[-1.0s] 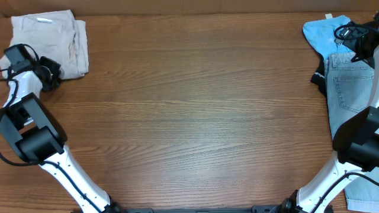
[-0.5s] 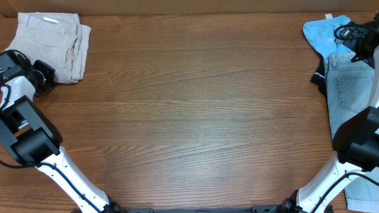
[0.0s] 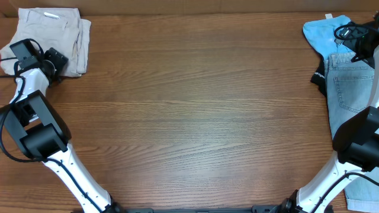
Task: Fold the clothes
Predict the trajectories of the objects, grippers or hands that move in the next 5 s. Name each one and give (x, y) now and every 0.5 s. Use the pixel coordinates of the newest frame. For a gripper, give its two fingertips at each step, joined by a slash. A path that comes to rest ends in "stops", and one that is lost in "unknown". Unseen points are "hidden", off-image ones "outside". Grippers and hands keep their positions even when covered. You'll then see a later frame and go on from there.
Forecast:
robot's left gripper: (51, 72)/(61, 57) (45, 92)/(60, 70) (37, 94)/(55, 65) (40, 117)/(63, 86) (40, 117)/(63, 86) (56, 112)/(90, 91) (71, 135)/(104, 119) (79, 132)/(108, 120) (80, 130)/(107, 119) (82, 132)/(111, 121) (83, 132)/(111, 121)

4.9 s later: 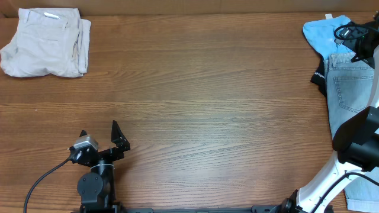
robot's right gripper: (341, 44)/(369, 60) (339, 43)/(366, 59) (342, 10)/(378, 26) (317, 17)/(359, 27) outside/(352, 8) (283, 60)/(319, 62) (266, 109)/(297, 105) (258, 125)/(286, 119) stops

